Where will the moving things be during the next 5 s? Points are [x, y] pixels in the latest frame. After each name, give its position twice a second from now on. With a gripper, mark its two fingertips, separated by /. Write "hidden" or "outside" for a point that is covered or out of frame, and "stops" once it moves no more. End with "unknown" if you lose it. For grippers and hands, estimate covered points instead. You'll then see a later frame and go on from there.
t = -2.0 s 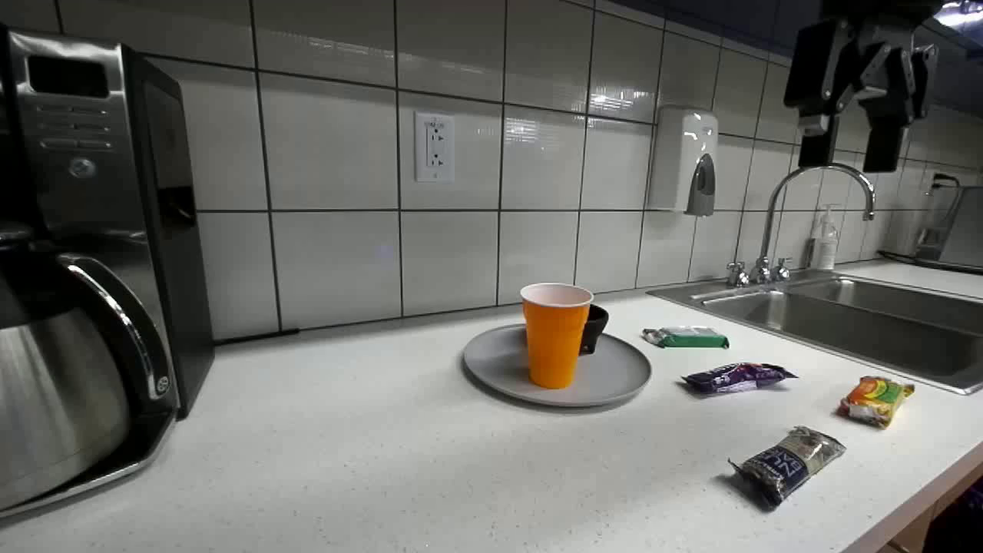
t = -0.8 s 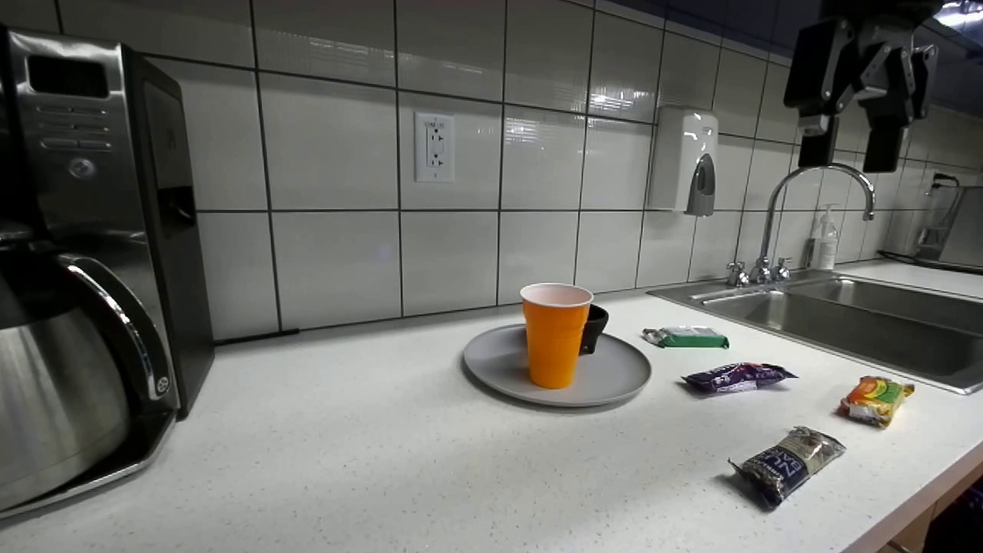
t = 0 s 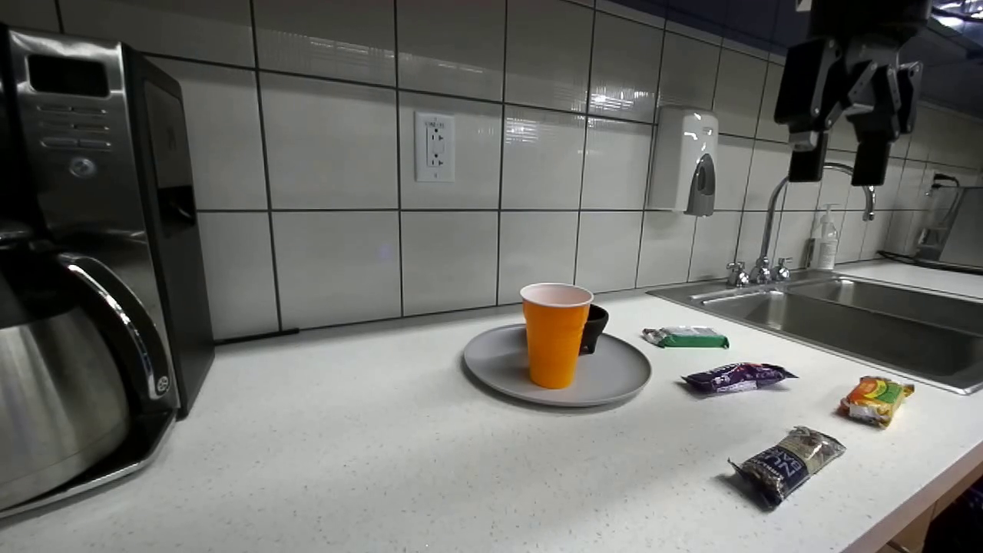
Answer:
orange plastic cup: [555, 333] [555, 333] [555, 333] [555, 333] [555, 333] [555, 333] [555, 333] [551, 333] [534, 330] [524, 316] [511, 306]
gripper: [860, 186]/[809, 183] [809, 226]/[769, 227] [753, 247]/[715, 249] [708, 254]/[669, 259] [669, 265]/[629, 271] [626, 278]/[585, 284] [603, 294]/[562, 300] [578, 306]/[560, 309] [556, 308]/[554, 308] [548, 293]/[545, 293] [535, 279]/[533, 279]

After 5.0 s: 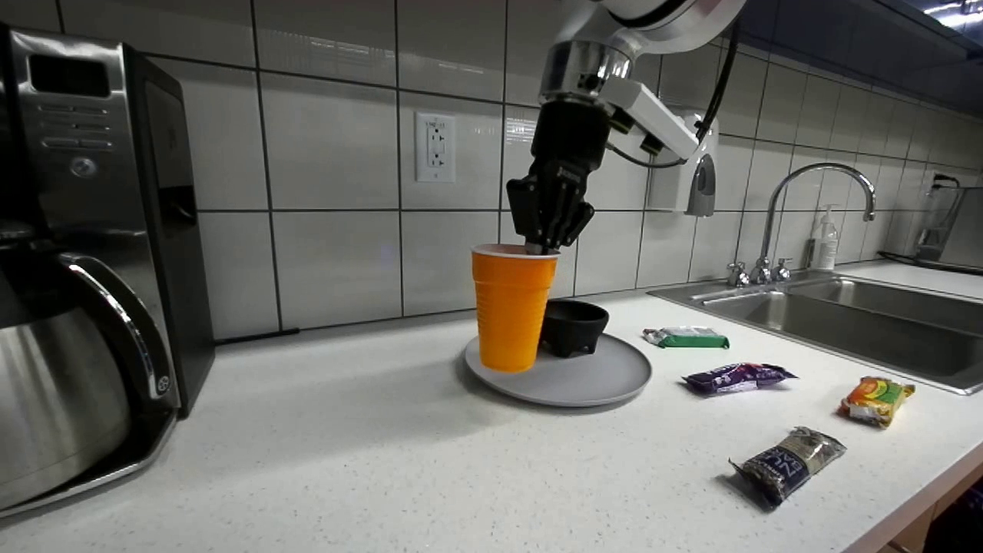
orange plastic cup: [511, 306] [487, 336] [483, 361] [487, 385] [492, 408] [487, 415] stops
gripper: [535, 279]/[533, 279] [512, 300]/[510, 300] [496, 331]/[494, 332] [497, 357]/[495, 357] [503, 361]/[491, 366] [518, 343]/[481, 352] [539, 294]/[499, 293] [577, 271]/[532, 265] [627, 264]/[573, 263] [642, 264]/[588, 264] [648, 269]/[589, 272]

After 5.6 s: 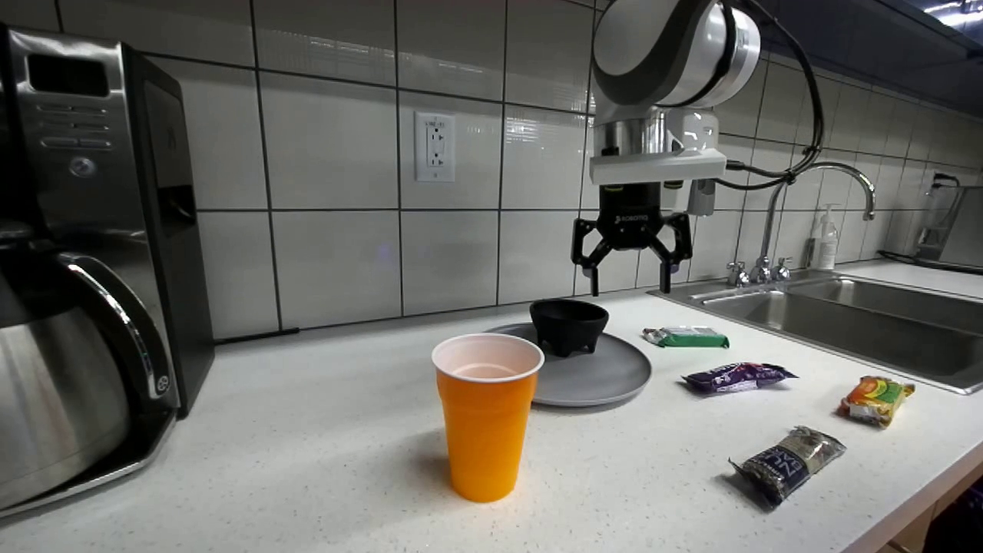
small black bowl: [568, 326] [568, 326] [568, 326] [570, 326] [574, 327] [571, 325] [566, 311] [579, 297] [604, 289] [630, 288] [650, 287]
gripper: [661, 292]/[598, 296] [667, 308]/[604, 309] [659, 317]/[597, 317] [650, 325]/[592, 325] [629, 331]/[606, 331] [614, 321]/[608, 321] [608, 310]/[603, 310] [615, 290]/[610, 290] [643, 285]/[638, 284] [672, 286]/[667, 285] [689, 282]/[684, 282]

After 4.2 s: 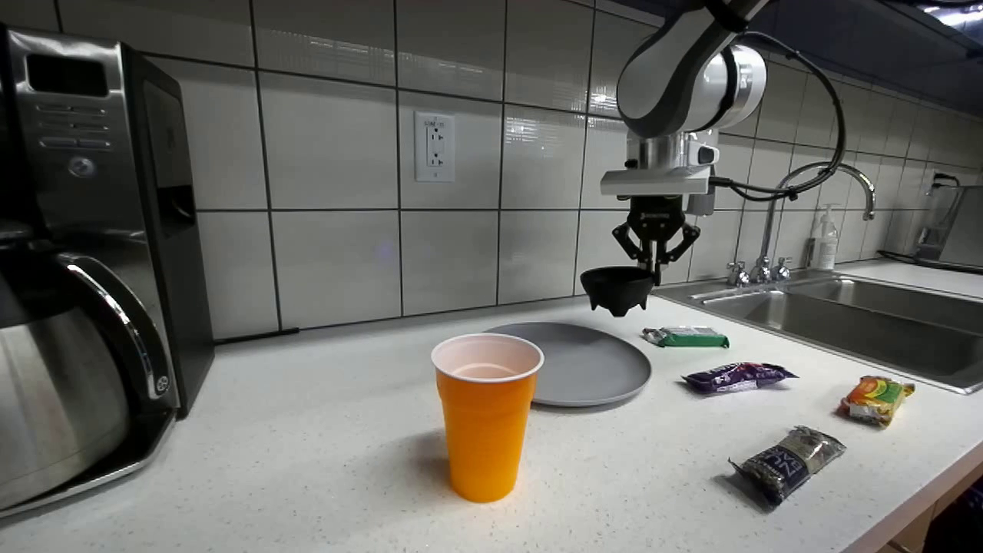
small black bowl: [617, 289] [639, 287] [657, 286] [677, 284] [691, 287] [673, 301] [655, 305] [641, 307] [636, 309] stops
gripper: [656, 285]/[651, 285] [679, 285]/[675, 284] [694, 281]/[689, 281] [717, 282]/[712, 282] [731, 284]/[726, 284] [718, 297]/[713, 297] [694, 300]/[689, 300] [683, 306]/[678, 306] [670, 303]/[665, 303] [684, 303]/[649, 303] [694, 286]/[641, 286]

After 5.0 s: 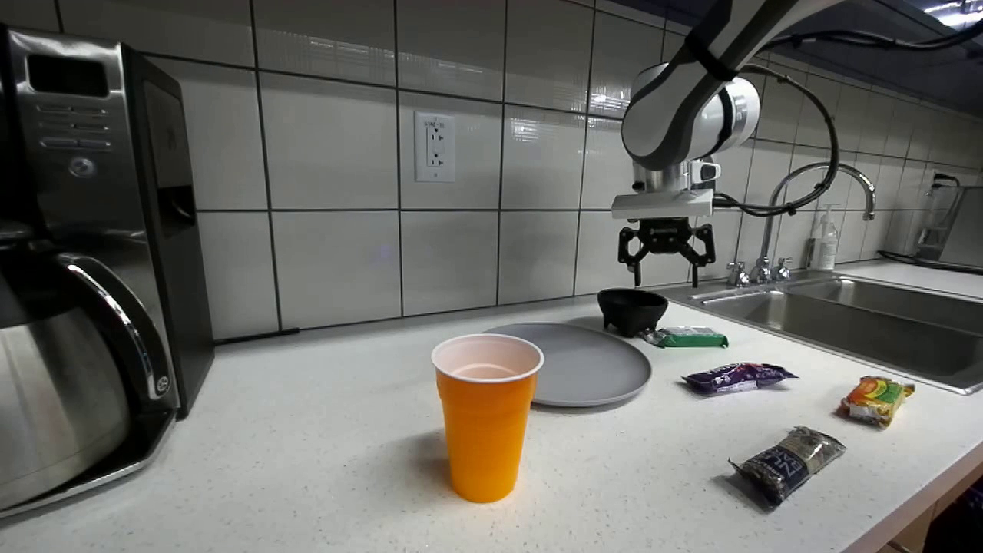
gripper: [694, 286]/[641, 286] [705, 275]/[650, 276] [707, 274]/[651, 276] [707, 275]/[651, 277] [705, 289]/[650, 286] [698, 288]/[651, 277] [716, 293]/[677, 279] [713, 308]/[681, 293] [716, 331]/[688, 314] [717, 343]/[688, 326] [716, 346]/[689, 330]

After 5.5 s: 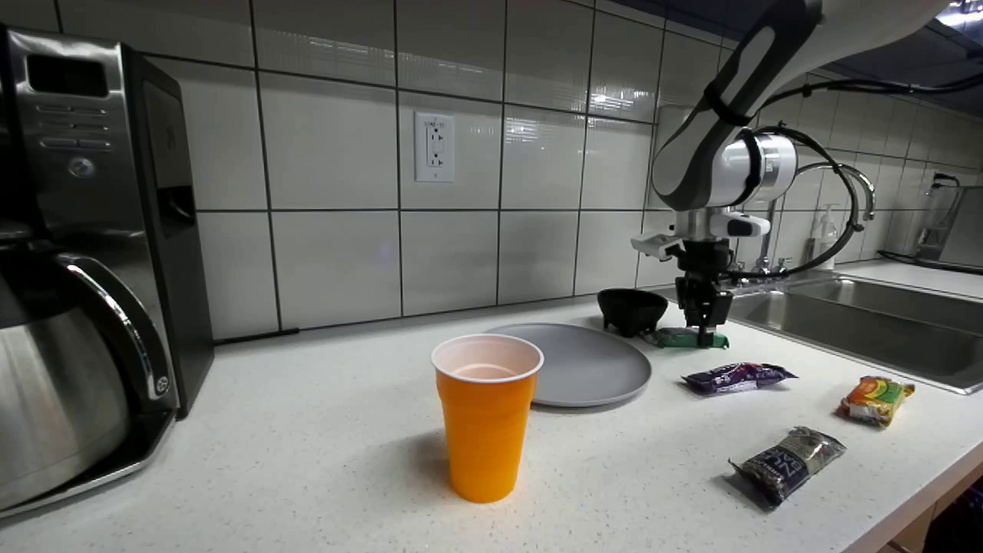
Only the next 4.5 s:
green snack bar: [687, 338] [695, 330] [703, 314] [691, 304] [660, 304] [630, 310] [593, 321] [574, 326] [574, 330] [574, 336]
gripper: [707, 346]/[694, 338] [713, 342]/[700, 334] [724, 320]/[710, 312] [716, 308]/[700, 301] [684, 312]/[667, 305] [654, 317]/[637, 309] [616, 326]/[600, 318] [594, 331]/[579, 323] [595, 333]/[578, 326] [610, 329]/[572, 315]

